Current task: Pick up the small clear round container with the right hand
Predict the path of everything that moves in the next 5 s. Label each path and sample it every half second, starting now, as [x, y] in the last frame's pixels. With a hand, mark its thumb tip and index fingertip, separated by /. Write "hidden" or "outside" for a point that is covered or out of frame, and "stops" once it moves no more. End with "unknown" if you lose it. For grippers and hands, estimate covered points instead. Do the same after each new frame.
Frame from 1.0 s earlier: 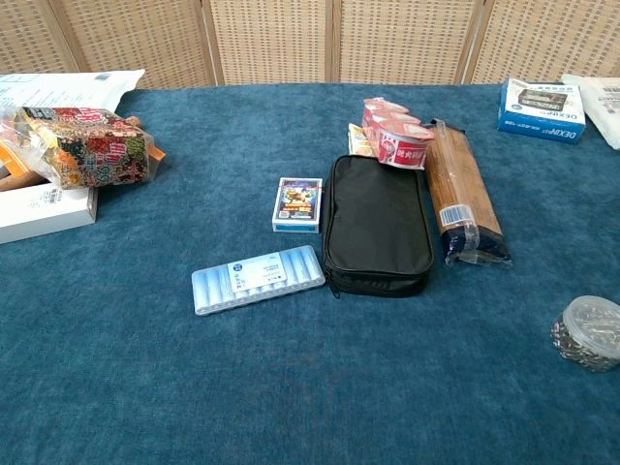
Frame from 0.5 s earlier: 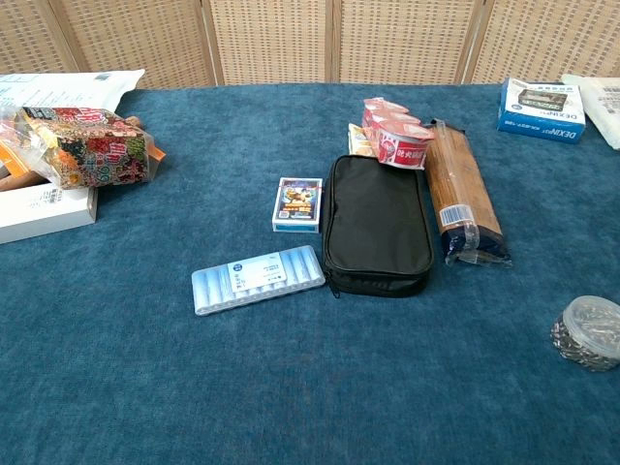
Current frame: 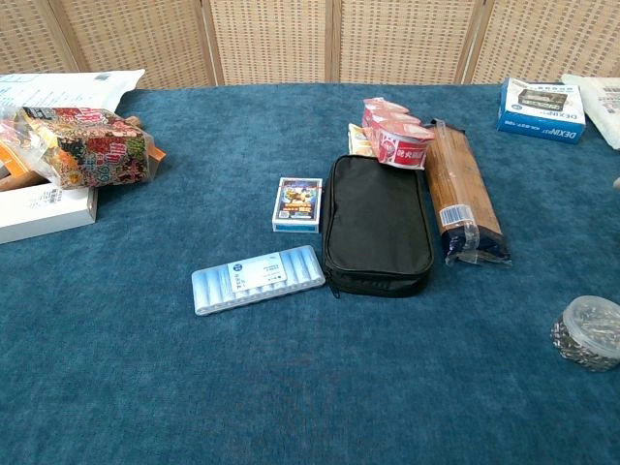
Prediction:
small clear round container: [590, 333] [590, 333] [590, 333] [580, 315] [568, 285] [562, 266] [562, 266] [563, 267] [568, 263] [575, 193] [564, 52]
right robot hand: [618, 281]/[614, 185] [618, 339]/[585, 228] [618, 366]/[544, 247] [590, 341]/[520, 226] [568, 308]/[510, 200] [564, 294]/[511, 190] [570, 301]/[517, 199] [563, 299]/[516, 214] [562, 289]/[533, 232] [571, 222]/[550, 168] [562, 85]/[542, 24]

